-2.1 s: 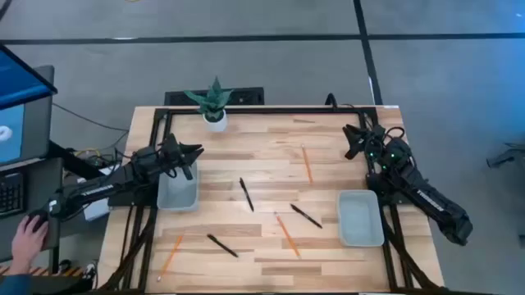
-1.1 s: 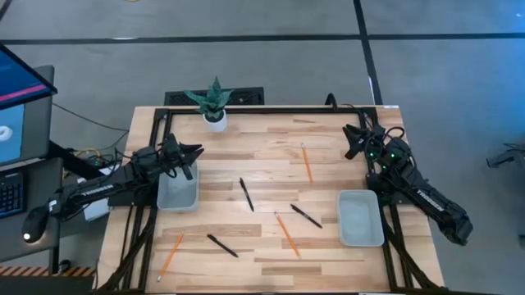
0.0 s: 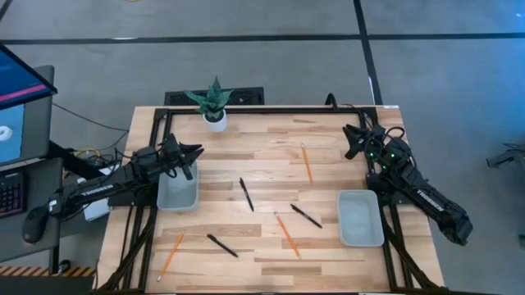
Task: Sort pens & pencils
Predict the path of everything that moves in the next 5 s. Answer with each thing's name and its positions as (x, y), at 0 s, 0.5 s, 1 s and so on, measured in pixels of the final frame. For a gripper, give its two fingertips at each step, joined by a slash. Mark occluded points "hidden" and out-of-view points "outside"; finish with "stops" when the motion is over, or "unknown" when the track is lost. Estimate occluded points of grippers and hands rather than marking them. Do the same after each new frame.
robot's right gripper: (343, 128)/(346, 125) (343, 128)/(346, 125) (343, 128)/(346, 125) (343, 128)/(346, 125) (347, 122)/(350, 119) (351, 120)/(357, 114) (345, 128)/(349, 121) (345, 127)/(350, 116) (336, 151)/(340, 141) (350, 181)/(353, 169) (352, 188)/(355, 174)

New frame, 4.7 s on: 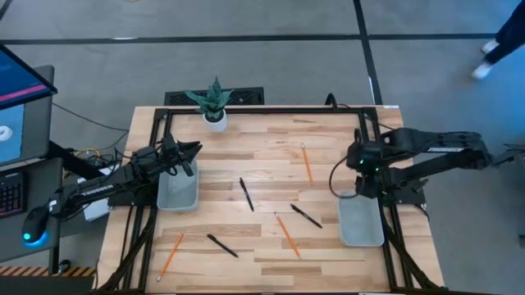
gray plastic container: (360, 218) (360, 218) (361, 217) (361, 216) (361, 216) (360, 216) (360, 216) (356, 216) (348, 216) (340, 216) (340, 216)
robot's right gripper: (356, 185)/(358, 171) (353, 192)/(356, 179) (353, 202)/(354, 189) (355, 201)/(356, 188) (351, 201)/(352, 188) (344, 203)/(345, 190) (347, 200)/(345, 187) (347, 196)/(347, 188) (347, 193)/(347, 192) (340, 192)/(340, 191) (340, 192)/(340, 191)

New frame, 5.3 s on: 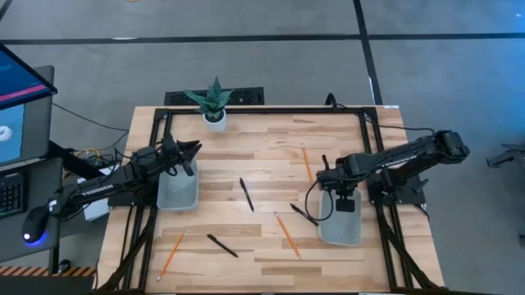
gray plastic container: (340, 216) (325, 204) (307, 176) (294, 166) (288, 168) stops
robot's right gripper: (341, 191)/(341, 190) (327, 177)/(327, 176) (308, 149)/(309, 148) (290, 142)/(290, 141) (285, 147)/(285, 144) (284, 145)/(284, 142) (273, 128)/(274, 124) (292, 113)/(293, 109) (324, 112)/(326, 109) (331, 131)/(333, 129) (332, 140)/(333, 138)

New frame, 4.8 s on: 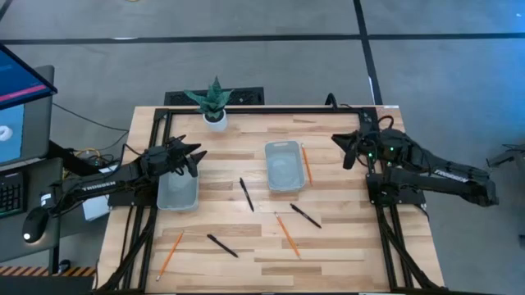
robot's left gripper: (202, 145)/(208, 152) (206, 151)/(211, 157) (204, 138)/(207, 147) (197, 138)/(201, 147) (188, 151)/(191, 161) (188, 154)/(189, 164) (194, 160)/(194, 168) (194, 164)/(195, 166) stops

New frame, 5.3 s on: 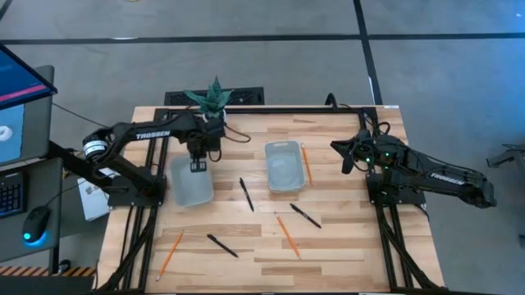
gray plastic container: (191, 179) (208, 168) (224, 156) (236, 157) (245, 168) (248, 170) stops
black pen: (247, 194) (247, 194) (247, 194) (248, 200) (249, 209) stops
robot's left gripper: (202, 154)/(202, 155) (217, 133)/(217, 133) (235, 129)/(235, 129) (245, 140)/(245, 140) (256, 148)/(256, 148) (258, 146)/(258, 147) (259, 146)/(259, 147) (260, 145)/(260, 146) (260, 145)/(260, 146) (261, 149)/(261, 150) (259, 142)/(260, 145)

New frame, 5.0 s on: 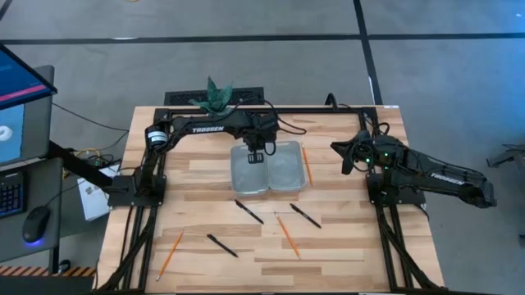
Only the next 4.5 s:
robot's left gripper: (259, 142)/(260, 145) (261, 146)/(261, 150) (259, 140)/(259, 145) (273, 141)/(273, 147) (248, 106)/(250, 113) (224, 110)/(226, 117) (222, 126)/(223, 132) (216, 138)/(218, 144) stops
robot's right gripper: (330, 146)/(332, 143) (330, 146)/(332, 143) (330, 146)/(332, 143) (330, 146)/(332, 143) (330, 144)/(331, 142) (330, 144)/(331, 142) (329, 145)/(330, 143) (329, 145)/(330, 143) (329, 147)/(331, 145) (328, 159)/(333, 153)

